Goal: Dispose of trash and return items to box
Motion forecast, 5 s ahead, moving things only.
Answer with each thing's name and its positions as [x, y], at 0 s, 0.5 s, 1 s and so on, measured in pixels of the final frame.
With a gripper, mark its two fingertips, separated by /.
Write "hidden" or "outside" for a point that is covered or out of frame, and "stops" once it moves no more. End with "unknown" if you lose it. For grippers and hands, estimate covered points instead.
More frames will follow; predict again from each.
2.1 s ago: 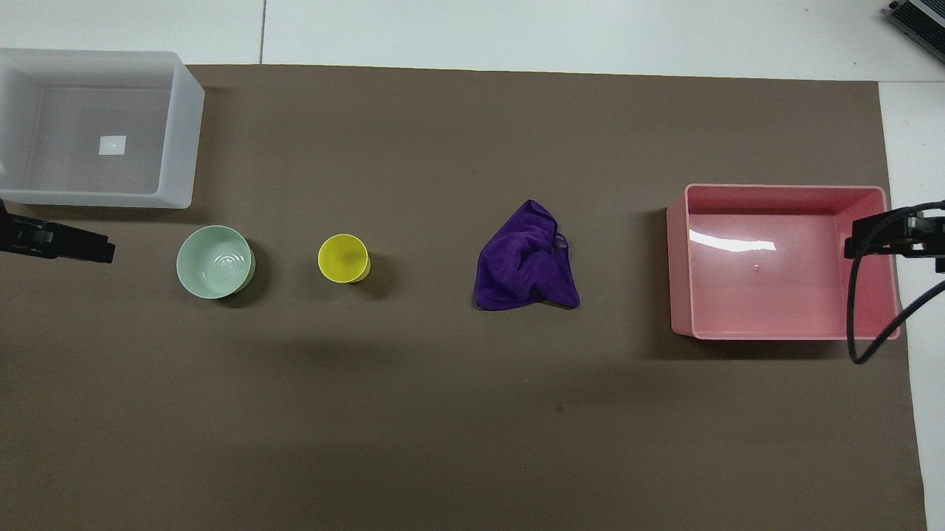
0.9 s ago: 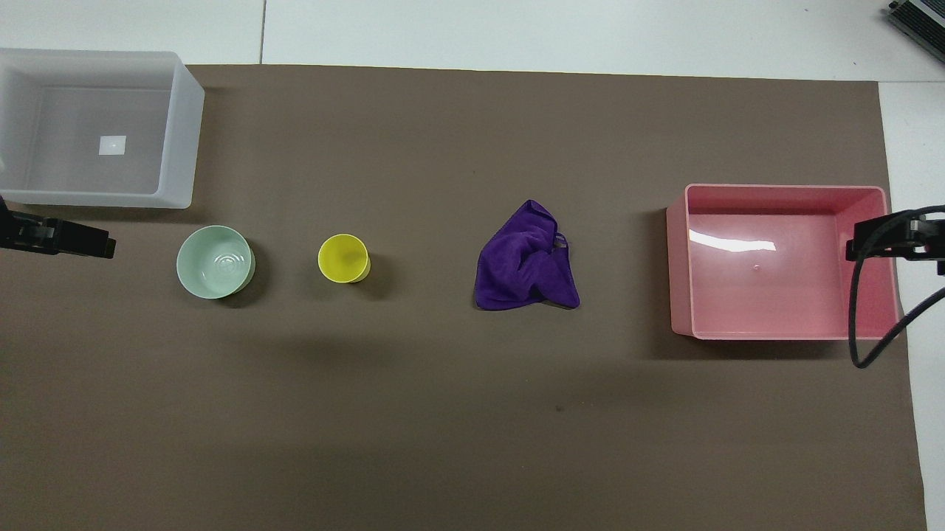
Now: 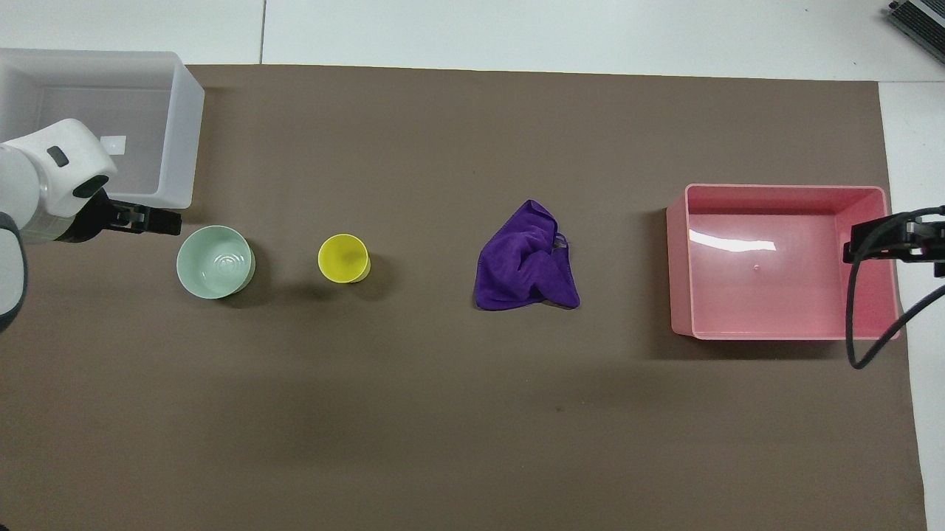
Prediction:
pale green bowl: [216, 263] [216, 263] [216, 263] [217, 254] [209, 231] [153, 181] [101, 127] [90, 106] [103, 109] [105, 127] [105, 131]
robot's left gripper: [176, 223]/[112, 215] [200, 228]/[143, 221] [208, 238]/[156, 234] [191, 239]/[181, 238] [171, 229]/[169, 229] [106, 175]/[104, 175] [55, 121]/[53, 121] [37, 106]/[36, 106] [63, 121]/[61, 122] [71, 128]/[56, 137] [75, 94]/[25, 115]
robot's right gripper: [934, 268]/[849, 254] [930, 258]/[846, 245] [929, 260]/[845, 247] [929, 262]/[846, 248] [929, 262]/[846, 249] [923, 260]/[839, 248] [808, 238]/[732, 232] [699, 228]/[631, 224] [613, 235]/[553, 229] [561, 255]/[507, 250] [546, 268]/[497, 265]

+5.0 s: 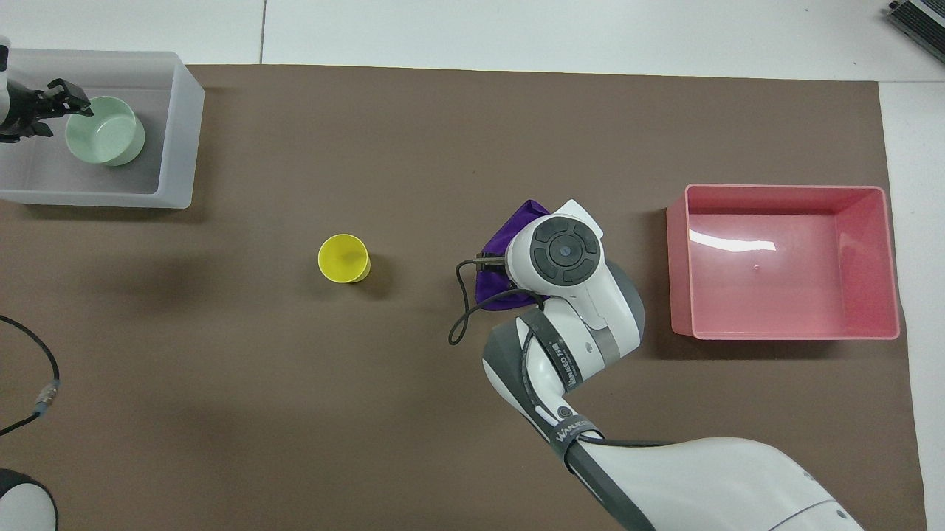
yellow cup: [344, 258] [344, 258] [344, 258] [344, 258] [344, 258] [344, 258] [338, 251] [318, 233] [216, 167] [125, 125] [97, 108]
purple cloth: [527, 261] [529, 260] [534, 251] [561, 241] [629, 225] [725, 216] [770, 226] [775, 241] [761, 251] [752, 256] [745, 262]
robot's left gripper: [74, 92]/[21, 113] [107, 135]/[42, 142] [181, 190]/[115, 188] [293, 231]/[234, 227] [324, 250]/[280, 245] [331, 251]/[299, 248] [321, 252]/[320, 252] [277, 215]/[276, 215] [179, 157]/[178, 157] [86, 120]/[84, 120] [47, 99]/[46, 99]
robot's right gripper: [546, 268]/[499, 265] [532, 268]/[524, 267] [540, 253]/[532, 252] [568, 249]/[560, 247] [643, 232]/[634, 230] [760, 215]/[751, 215] [819, 229]/[810, 229] [788, 246]/[781, 246] [772, 255]/[765, 255] [772, 258]/[757, 257] [796, 252]/[741, 250]

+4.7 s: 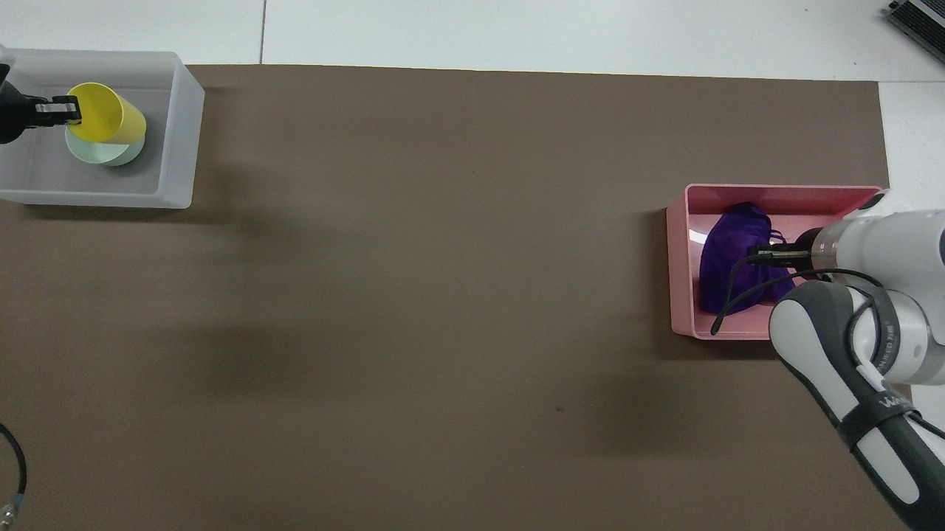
yellow cup: [106, 114] [92, 105] [92, 110] [92, 121] [92, 131] stops
robot's left gripper: [64, 109]/[62, 109] [46, 96]/[44, 96] [48, 112]/[46, 112] [55, 122]/[53, 122] [74, 123]/[42, 129] [98, 108]/[38, 114] [131, 151]/[65, 148] [103, 194]/[30, 188] [81, 220]/[4, 212] [73, 250]/outside [74, 250]/outside
robot's right gripper: [780, 258]/[749, 257] [800, 245]/[743, 244] [792, 240]/[731, 234] [842, 232]/[769, 223] [908, 243]/[825, 231] [930, 253]/[844, 241] [917, 261]/[832, 250] stops

